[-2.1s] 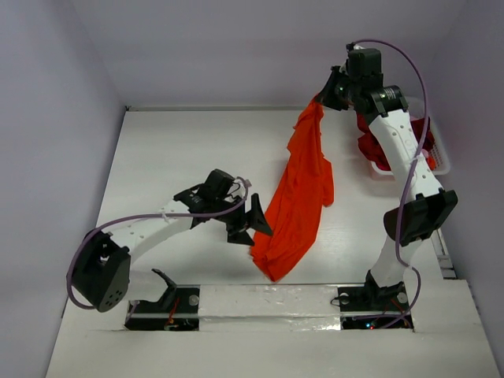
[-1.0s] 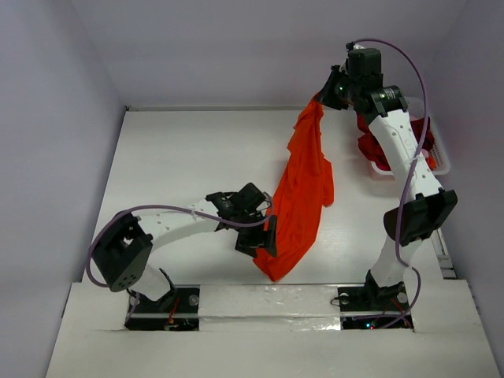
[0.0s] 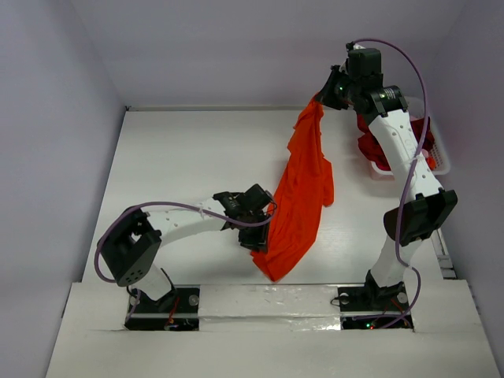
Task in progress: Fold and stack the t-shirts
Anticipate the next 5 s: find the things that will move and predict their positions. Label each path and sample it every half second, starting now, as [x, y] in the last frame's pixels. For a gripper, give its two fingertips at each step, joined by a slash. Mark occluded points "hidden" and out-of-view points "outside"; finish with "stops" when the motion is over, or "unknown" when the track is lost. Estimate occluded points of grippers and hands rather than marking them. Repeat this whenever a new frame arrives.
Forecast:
robot's left gripper: [260, 251]/[267, 251] [260, 249]/[268, 250] [263, 254]/[270, 255] [262, 258]/[266, 258] [259, 255]/[269, 256] [262, 253]/[270, 254] [261, 251]/[274, 252] [266, 248]/[275, 250] [266, 251]/[275, 252] [269, 253]/[271, 253] [263, 238]/[265, 238]

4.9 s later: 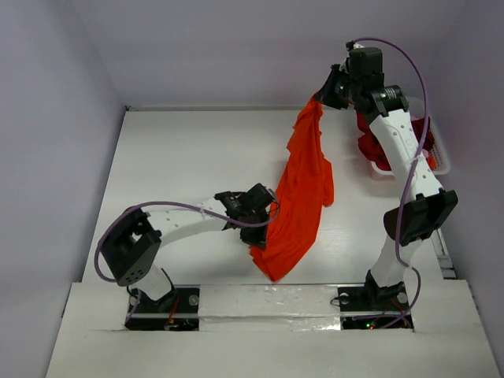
orange t-shirt: [298, 201] [294, 193] [278, 180] [284, 165] [286, 175] [280, 200] [275, 216] [273, 177] [272, 155] [269, 161] [265, 197]
robot's left gripper: [264, 247]/[266, 247] [241, 209]/[243, 209] [214, 178]/[216, 177] [192, 148]/[194, 147] [159, 149]/[161, 148] [141, 162]/[143, 161] [128, 153]/[130, 151] [176, 126]/[178, 125] [170, 110]/[171, 109] [174, 136]/[175, 135] [158, 178]/[160, 177]
robot's right gripper: [316, 96]/[316, 96] [329, 93]/[329, 93] [332, 113]/[332, 113] [357, 108]/[357, 108] [384, 127]/[384, 127] [406, 166]/[406, 166] [418, 183]/[418, 183] [358, 117]/[358, 117] [334, 100]/[334, 100] [338, 112]/[338, 112] [367, 176]/[367, 176]

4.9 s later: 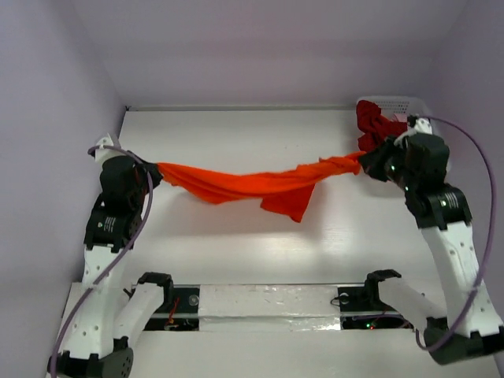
orange t-shirt: [261, 183] [276, 235] [273, 230] [272, 191] [274, 167] stops
robot's left gripper: [155, 165]/[157, 164] [139, 202]/[140, 201] [128, 191]/[130, 190] [169, 143]/[171, 142] [178, 124]/[180, 123] [158, 140]/[178, 124] [167, 151]/[173, 146] [163, 166]/[184, 153] [185, 175]/[199, 168] [192, 181]/[209, 174] [187, 183]/[203, 176]
robot's right gripper: [362, 155]/[362, 155] [392, 217]/[392, 217] [392, 211]/[392, 211] [342, 125]/[342, 125] [322, 98]/[322, 98] [312, 95]/[328, 102] [335, 85]/[349, 90] [322, 173]/[329, 175] [309, 182]/[315, 183] [293, 199]/[302, 201] [289, 195]/[293, 197]

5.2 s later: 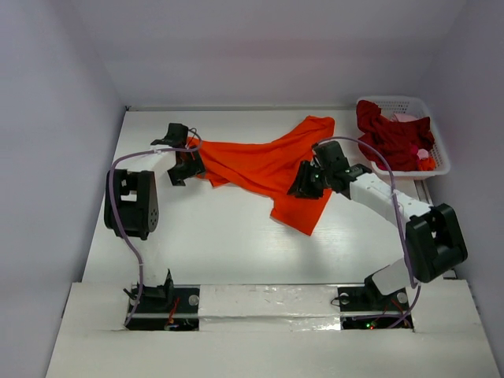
robot's left gripper: [186, 184]/[203, 177] [186, 178]/[201, 172] [183, 177]/[200, 171] [187, 175]/[196, 171] [186, 172]/[196, 169] [189, 170]/[196, 167] [191, 169]/[195, 168] [193, 169]/[195, 168] [194, 167]/[195, 166] [196, 165]/[197, 165] [197, 164]/[198, 163]
robot's right gripper: [287, 193]/[294, 196] [286, 203]/[293, 205] [283, 198]/[290, 200] [281, 190]/[288, 192] [281, 189]/[287, 192] [280, 189]/[287, 192] [280, 189]/[286, 192] [283, 192]/[286, 193] [294, 209]/[316, 216] [296, 228]/[312, 234] [299, 227]/[307, 231]

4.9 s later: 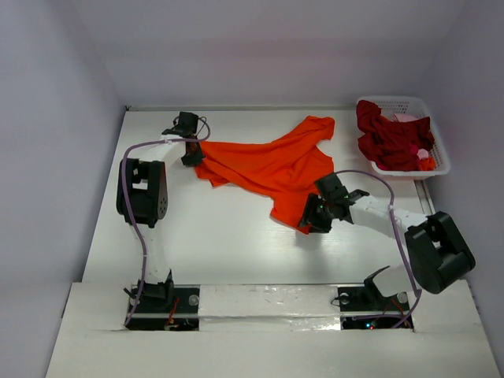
orange t-shirt: [273, 169] [273, 169] [273, 168] [270, 161] [264, 152] [258, 142] [256, 134] [258, 134] [250, 152] [257, 144] [259, 166]
robot's left gripper: [197, 165]/[198, 164] [197, 161]/[198, 160] [197, 160]/[198, 159] [192, 146]/[194, 146] [161, 117]/[163, 116] [155, 120]/[156, 119] [150, 101]/[152, 100] [125, 89]/[127, 88] [122, 91]/[124, 90] [131, 96]/[133, 94] [97, 121]/[99, 119]
robot's right gripper: [298, 227]/[308, 231] [300, 225]/[302, 226] [301, 223]/[301, 223] [304, 178]/[304, 178] [344, 153]/[344, 153] [360, 126]/[360, 126] [365, 104]/[365, 104] [396, 89]/[396, 89] [396, 78]/[396, 78] [390, 83]/[390, 83] [432, 124]/[432, 124]

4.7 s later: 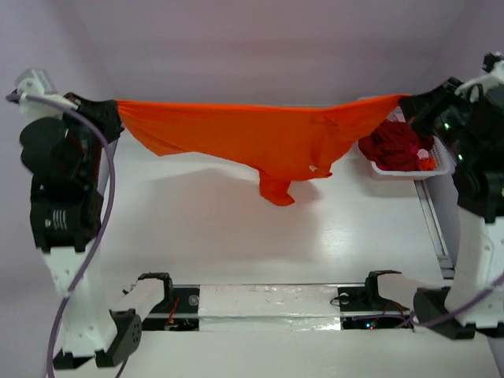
orange t-shirt: [265, 138] [254, 192] [250, 209] [257, 171] [259, 171] [248, 230] [252, 215] [254, 214] [255, 214] [253, 228] [253, 212]
robot's left gripper: [111, 100]/[113, 99] [87, 139]/[90, 138] [111, 129]/[113, 128] [139, 119]/[141, 118] [102, 149]/[104, 148] [88, 177]/[90, 176] [142, 140]/[144, 139] [139, 132]/[140, 131] [121, 158]/[123, 157] [111, 180]/[113, 179] [134, 123]/[136, 121]
robot's right gripper: [406, 95]/[406, 95] [445, 147]/[445, 147] [415, 123]/[415, 123] [378, 110]/[378, 110] [422, 141]/[422, 141] [427, 171]/[427, 171] [377, 121]/[377, 121] [368, 113]/[368, 113] [406, 155]/[406, 155] [413, 195]/[413, 195] [378, 125]/[378, 125]

